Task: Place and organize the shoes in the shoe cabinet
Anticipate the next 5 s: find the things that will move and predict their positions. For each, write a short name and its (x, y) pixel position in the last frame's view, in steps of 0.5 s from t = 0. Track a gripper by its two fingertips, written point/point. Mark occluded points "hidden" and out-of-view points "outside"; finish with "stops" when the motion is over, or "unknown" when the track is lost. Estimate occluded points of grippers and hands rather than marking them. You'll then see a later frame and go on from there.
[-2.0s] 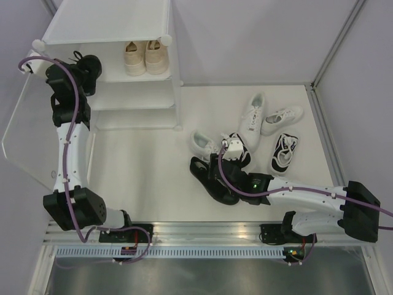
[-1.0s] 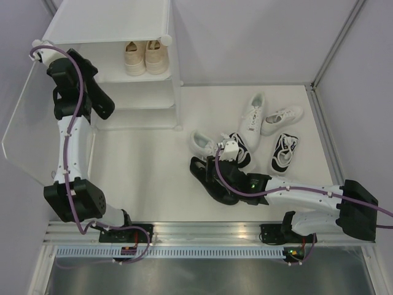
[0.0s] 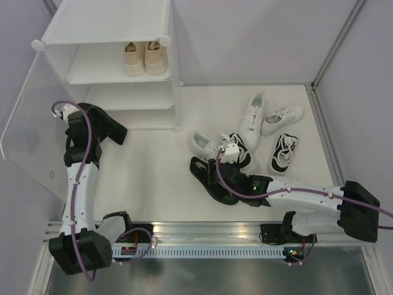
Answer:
all-black sneaker: (103, 123) (103, 123) (103, 123) (103, 124) (103, 125) (116, 145) (142, 150) (146, 150) (145, 152) (136, 143) (120, 119)
robot's left gripper: (94, 135)/(109, 121) (109, 141)/(120, 129) (112, 138)/(121, 127) (115, 132)/(122, 124) (120, 129)/(120, 129) (134, 154)/(134, 154) (145, 165)/(155, 160) (143, 166)/(156, 161) (149, 164)/(156, 161) (144, 161)/(144, 161) (121, 115)/(121, 115)

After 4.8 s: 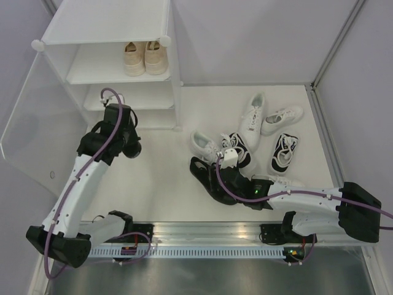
all-black sneaker: (125, 131) (114, 105) (103, 80) (98, 68) (96, 68) (96, 68) (96, 68) (94, 66) (90, 64) (88, 64) (86, 63)
robot's left gripper: (132, 135)/(132, 135) (114, 90)/(114, 90) (109, 82)/(109, 82) (95, 61)/(95, 61) (78, 52)/(100, 56) (68, 86)/(95, 77) (90, 96)/(107, 89) (90, 75)/(93, 74) (87, 82)/(92, 80) (83, 87)/(99, 80) (82, 92)/(92, 87)

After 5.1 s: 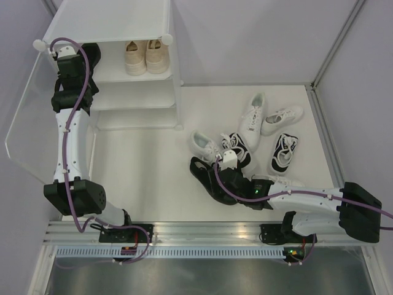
all-black sneaker: (214, 181) (214, 181) (214, 181) (214, 181) (214, 181) (214, 181) (214, 181) (214, 181) (210, 180) (181, 169) (159, 162)
robot's left gripper: (80, 90)/(89, 86) (79, 82)/(87, 79) (80, 77)/(87, 74) (82, 71)/(91, 67) (83, 84)/(104, 75) (139, 127)/(159, 130) (180, 155)/(194, 165) (188, 153)/(199, 159) (191, 165)/(191, 165) (145, 168)/(145, 168) (137, 179)/(140, 175)
robot's right gripper: (211, 181)/(227, 174) (212, 181)/(228, 175) (212, 182)/(228, 175) (213, 182)/(229, 175) (213, 180)/(229, 174) (222, 173)/(240, 167) (237, 167)/(256, 165) (241, 168)/(260, 166) (240, 170)/(259, 168) (237, 170)/(256, 168) (237, 171)/(255, 169)

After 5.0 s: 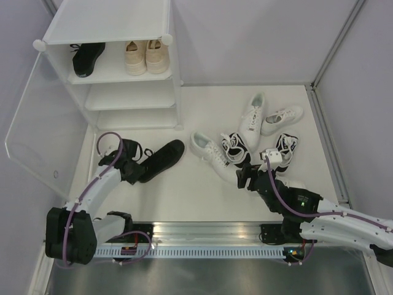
all-black sneaker: (159, 162) (159, 162) (159, 162) (159, 162) (163, 164) (164, 166) (161, 168) (150, 157) (127, 121) (116, 100) (110, 84)
robot's left gripper: (136, 180)/(141, 173) (135, 170)/(151, 163) (145, 167)/(162, 166) (147, 167)/(161, 167) (165, 171)/(170, 171) (170, 180)/(179, 178) (173, 182)/(176, 181) (165, 173)/(165, 173) (143, 129)/(143, 129) (132, 101)/(132, 101) (123, 87)/(123, 87)
robot's right gripper: (237, 171)/(255, 169) (237, 172)/(255, 170) (234, 174)/(252, 171) (234, 174)/(251, 171) (234, 175)/(251, 172) (234, 175)/(251, 173) (234, 176)/(250, 174) (233, 177)/(250, 174) (233, 177)/(250, 175) (230, 178)/(247, 175) (220, 173)/(238, 170)

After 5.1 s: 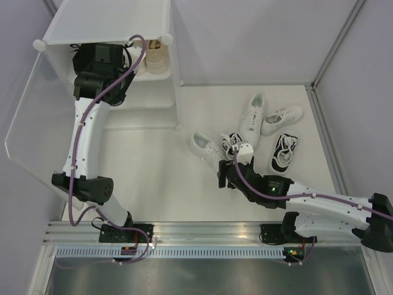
all-black sneaker: (109, 80) (111, 77) (113, 74) (112, 74) (111, 72) (114, 70) (116, 69) (115, 69) stops
robot's left gripper: (119, 85)/(119, 85) (119, 72)/(119, 72) (125, 74)/(125, 74) (118, 77)/(118, 77) (120, 72)/(120, 72) (123, 68)/(124, 68) (106, 65)/(122, 69) (94, 60)/(120, 59) (103, 79)/(128, 72) (110, 85)/(129, 80) (116, 81)/(116, 81)
robot's right gripper: (218, 173)/(236, 170) (213, 171)/(231, 167) (210, 171)/(227, 166) (194, 163)/(211, 156) (195, 164)/(212, 157) (196, 163)/(213, 157) (198, 167)/(215, 160) (200, 168)/(217, 161) (204, 170)/(220, 164) (206, 171)/(223, 164) (207, 171)/(223, 164)

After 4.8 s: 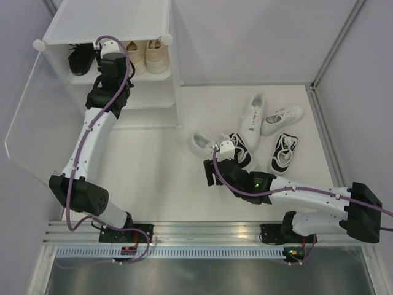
all-black sneaker: (114, 69) (109, 71) (105, 68) (105, 66) (107, 63) (108, 60) stops
robot's left gripper: (118, 80)/(119, 79) (108, 81)/(108, 81) (97, 75)/(98, 75) (99, 73)/(99, 73) (101, 69)/(101, 69) (101, 63)/(101, 63) (97, 57)/(102, 56) (81, 62)/(103, 57) (86, 70)/(101, 67) (98, 79)/(108, 77) (103, 76)/(111, 74)

